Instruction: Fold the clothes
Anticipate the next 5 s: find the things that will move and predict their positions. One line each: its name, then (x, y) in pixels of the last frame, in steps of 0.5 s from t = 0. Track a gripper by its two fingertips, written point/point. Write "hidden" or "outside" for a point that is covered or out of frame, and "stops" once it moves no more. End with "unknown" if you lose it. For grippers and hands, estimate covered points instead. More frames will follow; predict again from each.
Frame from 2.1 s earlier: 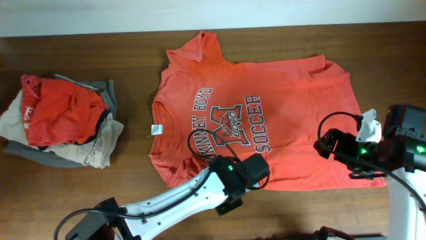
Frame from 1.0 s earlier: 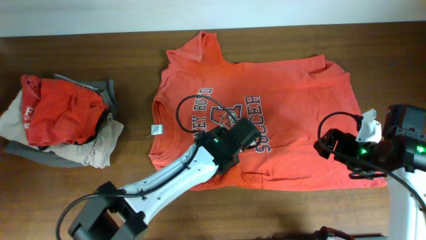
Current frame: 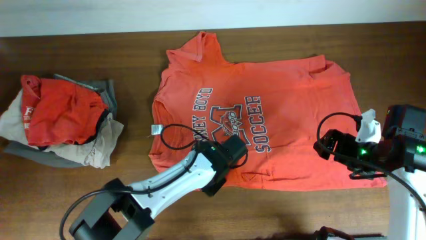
robot's left gripper: (195, 173)/(207, 184) (200, 177)/(200, 177) (192, 173)/(206, 187) (195, 185)/(195, 185) (193, 154)/(193, 154) (170, 131)/(193, 145) (177, 156)/(200, 168) (166, 144)/(197, 152) (152, 110)/(189, 114) (161, 78)/(191, 90) (186, 42)/(209, 60)
robot's right gripper: (315, 146)/(344, 160) (315, 147)/(344, 160) (315, 147)/(344, 160) (315, 147)/(344, 160) (315, 146)/(344, 160) (315, 146)/(344, 159) (337, 145)/(363, 168) (357, 147)/(373, 176) (327, 123)/(348, 138) (300, 128)/(326, 131) (300, 136)/(327, 140)

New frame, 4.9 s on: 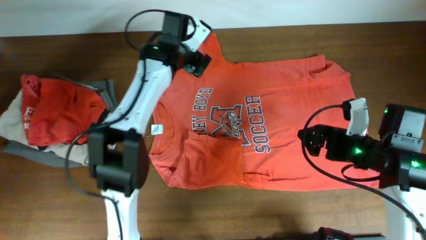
robot's left gripper: (180, 42)/(205, 60) (194, 44)/(211, 60) (192, 51)/(202, 60) (190, 55)/(190, 55) (188, 57)/(188, 57) (201, 94)/(201, 94) (190, 96)/(198, 101) (180, 87)/(189, 92) (134, 60)/(156, 67) (90, 75)/(118, 79) (126, 106)/(156, 111)
robot's right gripper: (300, 134)/(326, 137) (302, 142)/(330, 148) (304, 143)/(333, 149) (304, 144)/(332, 151) (304, 145)/(332, 151) (304, 144)/(332, 151) (304, 145)/(332, 151) (304, 144)/(332, 151) (302, 144)/(331, 151) (301, 138)/(328, 143) (304, 136)/(332, 139)

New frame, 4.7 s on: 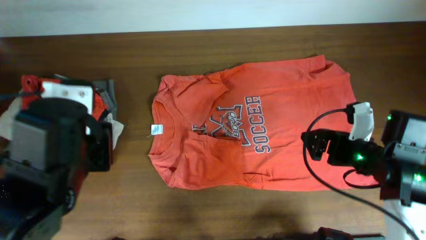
robot's left gripper: (70, 119)/(105, 120) (167, 105)/(189, 116) (188, 114)/(203, 125) (192, 120)/(192, 120) (181, 118)/(181, 118) (167, 121)/(172, 125) (173, 116)/(185, 124) (194, 103)/(209, 113) (208, 113)/(212, 117) (210, 113)/(210, 113) (208, 101)/(218, 110)
robot's right gripper: (303, 136)/(332, 139) (303, 134)/(331, 141) (303, 135)/(330, 143) (303, 137)/(330, 146) (305, 139)/(333, 148) (306, 139)/(334, 148) (308, 124)/(336, 133) (307, 107)/(330, 120) (305, 96)/(327, 108) (306, 95)/(326, 111) (306, 95)/(326, 112)

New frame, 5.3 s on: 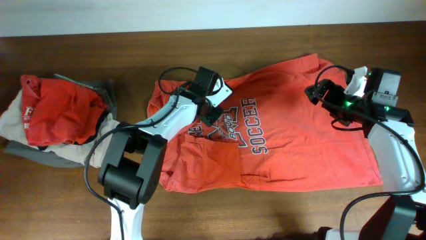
orange soccer T-shirt: (260, 131) (261, 133) (262, 134) (263, 136) (264, 136) (264, 136) (264, 136) (264, 136) (264, 137) (266, 139) (267, 142)
robot's left gripper: (212, 109)/(213, 110) (204, 112)/(204, 112) (207, 126)/(207, 126) (209, 135)/(210, 136) (206, 131)/(216, 140) (250, 80)/(261, 93) (258, 92)/(267, 103) (265, 94)/(270, 100) (266, 103)/(266, 103) (278, 123)/(278, 123) (278, 127)/(279, 128)
robot's right gripper: (307, 90)/(327, 106) (309, 92)/(328, 110) (312, 94)/(328, 115) (312, 90)/(321, 116) (300, 76)/(311, 99) (312, 83)/(325, 105) (319, 91)/(333, 113) (318, 92)/(333, 115) (318, 93)/(333, 115) (318, 93)/(333, 115) (320, 85)/(335, 107)

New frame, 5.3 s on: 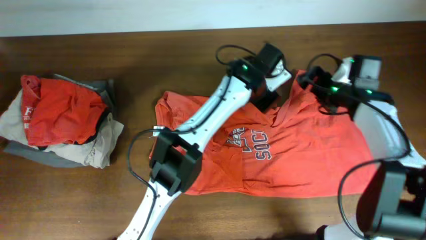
orange soccer T-shirt: (268, 144) (268, 145) (268, 146) (268, 146) (268, 148) (268, 152) stops
robot's left gripper: (262, 95)/(274, 105) (244, 79)/(260, 88) (226, 61)/(244, 69) (221, 64)/(239, 72) (220, 64)/(238, 73) (219, 67)/(237, 75) (217, 68)/(236, 77) (210, 71)/(230, 82) (132, 49)/(164, 54) (75, 80)/(119, 78) (98, 91)/(141, 89)
robot's right gripper: (297, 77)/(316, 95) (288, 81)/(304, 98) (298, 88)/(302, 92) (310, 85)/(310, 85) (331, 118)/(331, 118) (337, 131)/(337, 131) (333, 133)/(342, 137) (328, 113)/(347, 124) (336, 114)/(349, 124) (376, 111)/(403, 134) (345, 118)/(368, 139)

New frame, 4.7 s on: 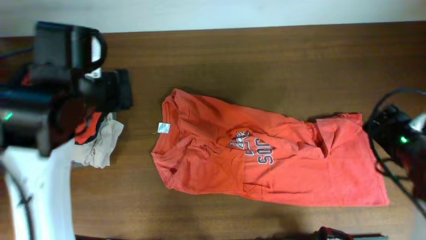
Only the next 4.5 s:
robot's left gripper: (79, 87)/(124, 84) (105, 91)/(146, 89) (106, 91)/(147, 89) stops
robot's right gripper: (372, 114)/(399, 140) (335, 119)/(355, 136) (318, 127)/(343, 138) (319, 129)/(342, 139) (319, 131)/(342, 138) (309, 128)/(332, 133) (330, 137)/(337, 139) (312, 132)/(331, 136) (325, 135)/(329, 136) (341, 146)/(341, 146)

